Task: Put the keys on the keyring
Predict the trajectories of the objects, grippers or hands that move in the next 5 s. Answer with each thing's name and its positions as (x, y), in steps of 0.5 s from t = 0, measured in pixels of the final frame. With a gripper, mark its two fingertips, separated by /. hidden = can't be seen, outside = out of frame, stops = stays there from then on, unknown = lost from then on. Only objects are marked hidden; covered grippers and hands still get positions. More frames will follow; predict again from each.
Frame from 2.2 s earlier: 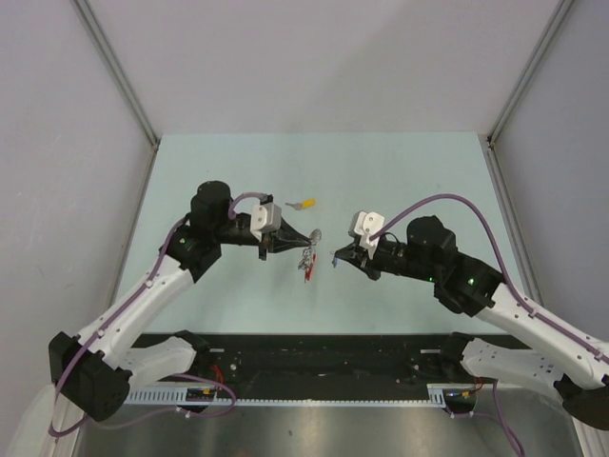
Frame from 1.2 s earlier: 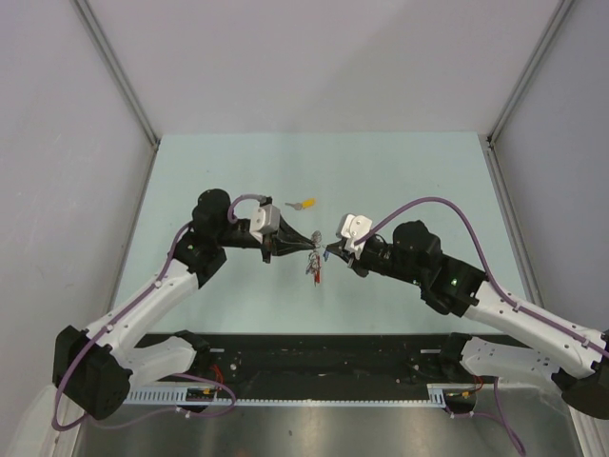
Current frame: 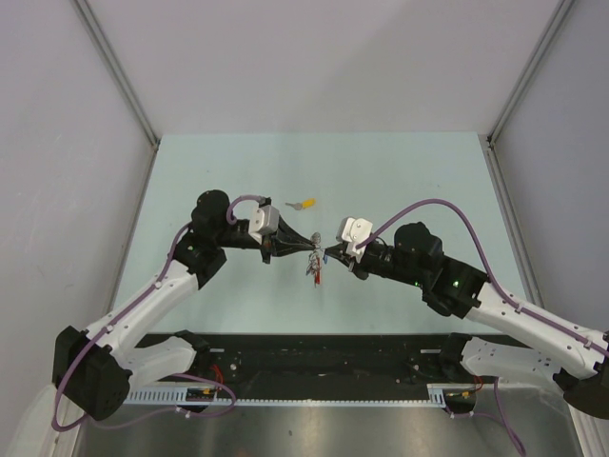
metal keyring holder with red handle: (315, 259) (315, 260) (315, 260) (315, 260) (315, 260) (316, 264) (318, 267) (321, 267) (323, 269) (321, 267) (319, 262)
robot's left gripper: (315, 246)/(315, 246) (315, 246)/(315, 246) (315, 247)/(315, 247) (315, 247)/(315, 247) (315, 247)/(315, 247) (315, 252)/(315, 252) (318, 256)/(318, 256) (320, 256)/(320, 256) (322, 259)/(322, 259) (318, 252)/(318, 252) (318, 251)/(318, 251)

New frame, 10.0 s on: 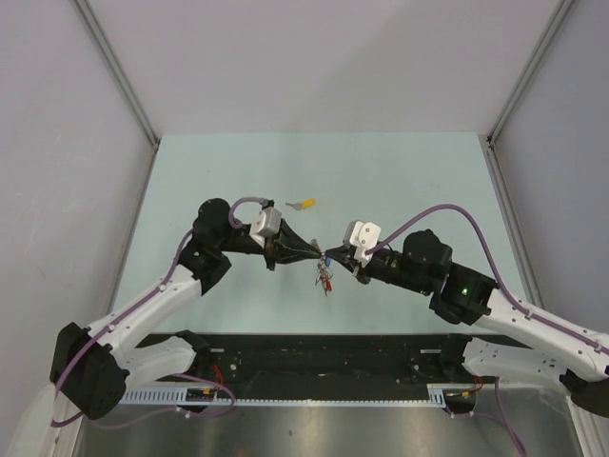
metal keyring holder with red handle: (322, 268) (322, 264) (320, 267) (306, 274) (299, 285) (299, 288) (302, 280) (307, 264) stops
key with blue tag: (327, 261) (332, 252) (337, 247) (354, 262) (352, 286) (348, 294) stops
robot's left gripper: (322, 255)/(322, 255) (322, 253)/(322, 253) (320, 255)/(320, 255) (306, 260)/(306, 260) (292, 274)/(292, 274) (292, 272)/(292, 272) (306, 271)/(307, 271) (297, 252)/(315, 263) (269, 238)/(295, 253) (263, 242)/(290, 260) (260, 238)/(286, 256)
robot's right gripper: (325, 252)/(325, 252) (331, 245)/(331, 245) (335, 240)/(335, 240) (355, 251)/(355, 251) (353, 273)/(353, 273) (336, 285)/(348, 277) (347, 269)/(369, 260) (337, 273)/(356, 264) (332, 263)/(348, 257) (321, 260)/(335, 256) (310, 283)/(320, 277)

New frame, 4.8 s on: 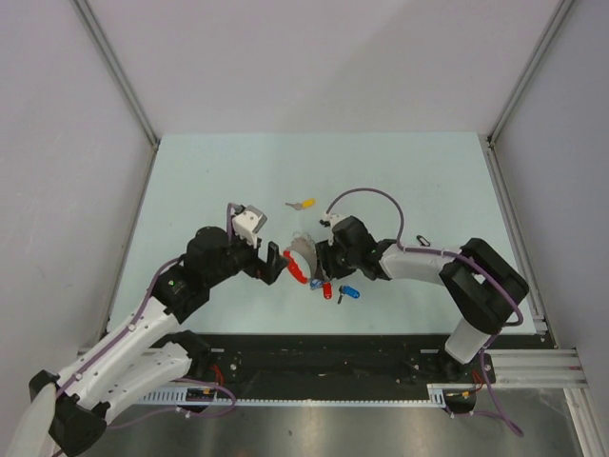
metal keyring holder with red handle: (305, 260) (304, 263) (304, 264) (304, 264) (304, 264) (304, 264) (304, 264) (306, 264) (313, 268) (315, 275) (310, 284)
robot's left gripper: (262, 241)/(288, 259) (261, 238)/(286, 256) (259, 238)/(285, 255) (259, 237)/(285, 255) (259, 237)/(285, 255) (259, 238)/(285, 255) (260, 238)/(285, 255) (263, 238)/(287, 256) (274, 236)/(293, 263) (294, 231)/(301, 264) (308, 253)/(308, 271)
robot's right gripper: (316, 276)/(328, 271) (317, 270)/(325, 265) (316, 281)/(320, 276) (320, 280)/(322, 278) (319, 278)/(320, 276) (319, 279)/(321, 276) (321, 281)/(323, 279) (323, 275)/(323, 275) (321, 254)/(321, 254) (319, 266)/(319, 266) (316, 272)/(316, 272)

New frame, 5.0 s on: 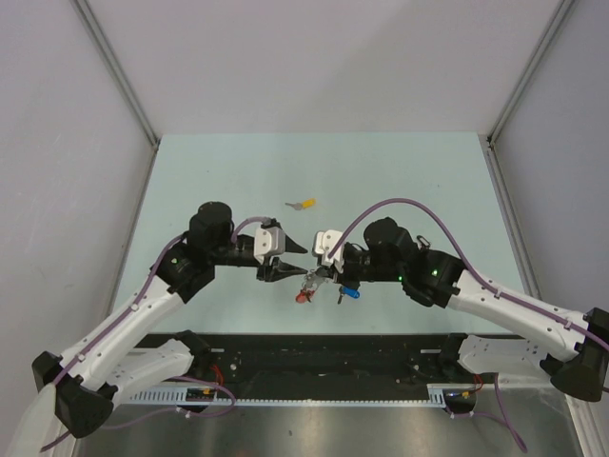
robot's left gripper: (308, 253)/(308, 271) (313, 265)/(313, 277) (315, 271)/(314, 279) (315, 276)/(315, 279) (314, 278)/(314, 278) (313, 268)/(313, 268) (312, 263)/(312, 263) (313, 262)/(313, 262) (313, 263)/(313, 263) (314, 266)/(314, 266) (310, 261)/(312, 270)
robot's right gripper: (316, 272)/(316, 272) (317, 274)/(317, 274) (316, 276)/(316, 276) (317, 278)/(317, 278) (318, 277)/(319, 272) (331, 265)/(334, 258) (325, 263)/(328, 255) (320, 262)/(323, 254) (316, 262)/(319, 255) (314, 262)/(314, 262) (313, 265)/(313, 265)

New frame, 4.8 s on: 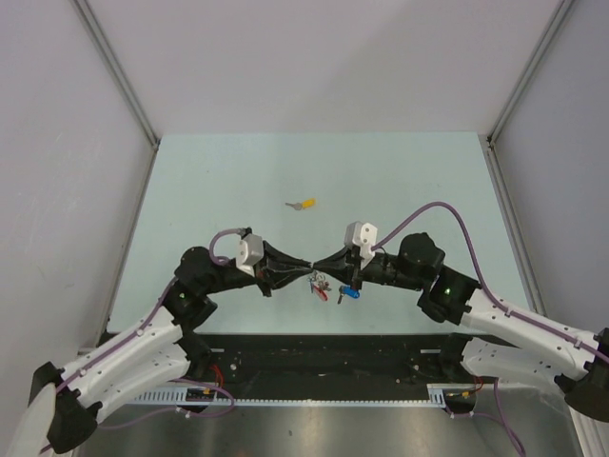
metal keyring holder with red handle: (319, 283) (315, 288) (315, 292) (313, 290) (311, 288) (312, 288) (312, 288) (315, 284) (309, 270) (300, 270) (289, 277)
robot's left gripper: (312, 265)/(313, 268) (307, 253)/(310, 271) (311, 268)/(311, 282) (312, 271)/(312, 275) (310, 268)/(311, 271) (311, 271)/(311, 271) (311, 274)/(311, 274) (311, 267)/(311, 267) (312, 259)/(312, 259) (300, 253)/(300, 253) (287, 257)/(287, 257)
robot's right gripper: (313, 264)/(313, 264) (316, 271)/(316, 271) (314, 274)/(314, 274) (312, 272)/(312, 272) (312, 271)/(312, 271) (312, 271)/(312, 271) (321, 266)/(325, 254) (327, 260)/(335, 248) (312, 271)/(319, 258) (340, 255)/(355, 245) (347, 267)/(361, 266)

